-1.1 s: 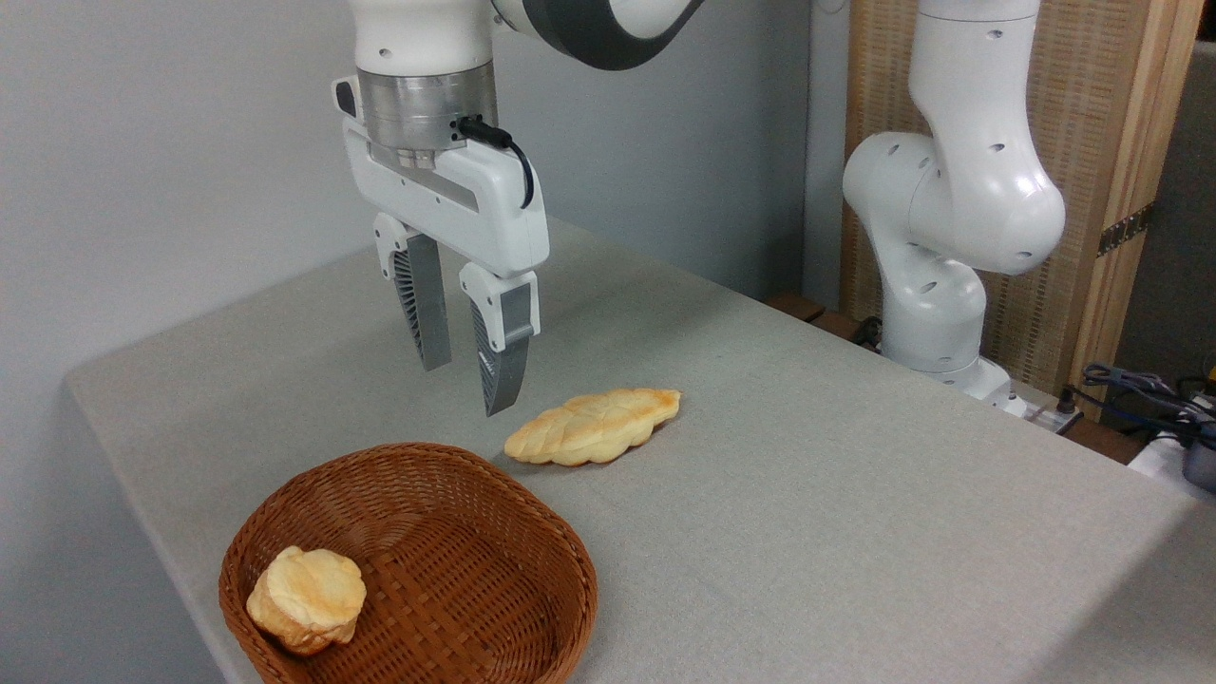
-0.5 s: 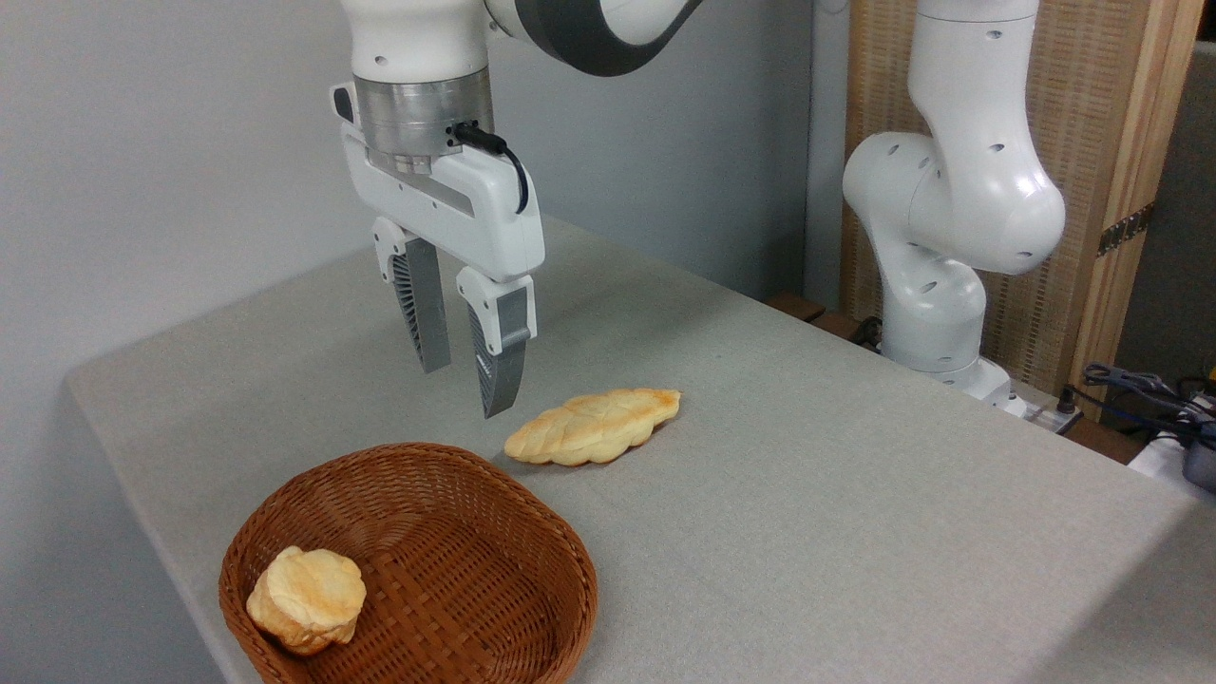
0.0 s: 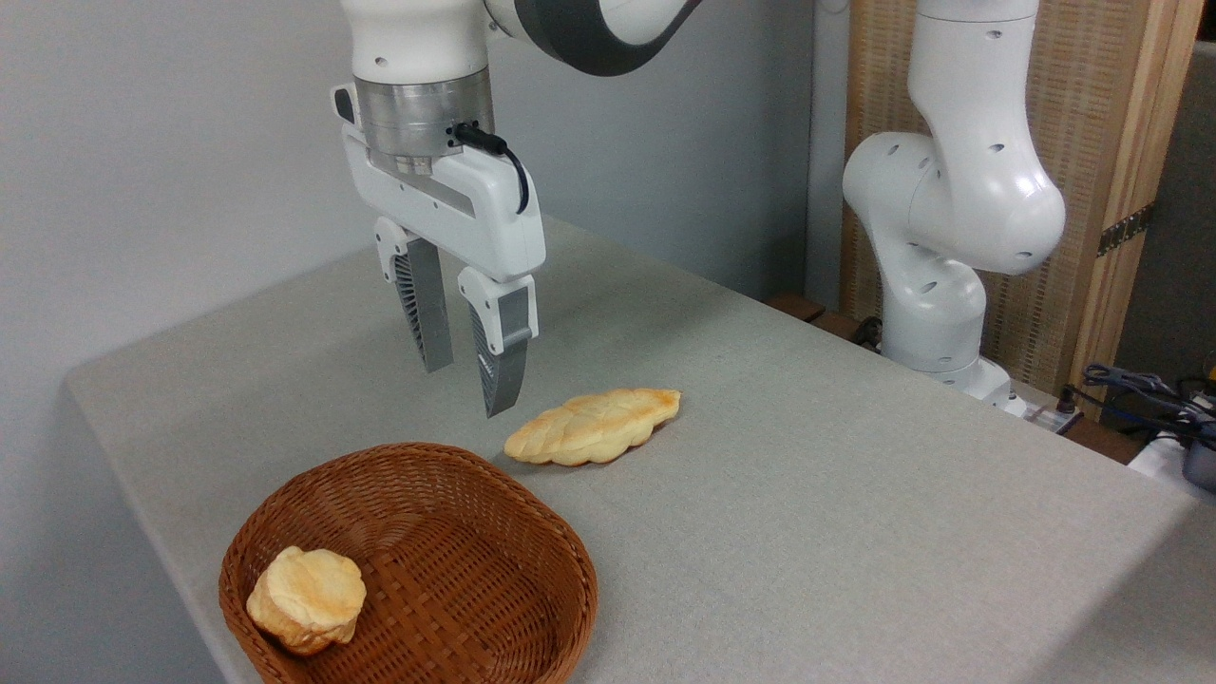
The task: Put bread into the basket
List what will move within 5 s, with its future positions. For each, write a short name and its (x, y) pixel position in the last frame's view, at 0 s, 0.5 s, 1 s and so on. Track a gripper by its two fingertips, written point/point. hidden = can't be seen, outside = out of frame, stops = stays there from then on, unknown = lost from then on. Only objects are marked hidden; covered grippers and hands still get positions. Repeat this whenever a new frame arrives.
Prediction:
long braided bread: (593, 426) (593, 426) (593, 426) (593, 425) (591, 424) (592, 425) (588, 418) (553, 392) (470, 389) (392, 433) (364, 486)
robot gripper: (500, 412)/(439, 369) (525, 416)/(467, 373) (570, 437)/(528, 393) (595, 455)/(565, 409) (598, 461)/(568, 413) (594, 454)/(573, 419) (587, 439)/(568, 409) (551, 407)/(533, 380) (471, 404)/(451, 374) (397, 449)/(370, 410) (371, 479)/(337, 428)

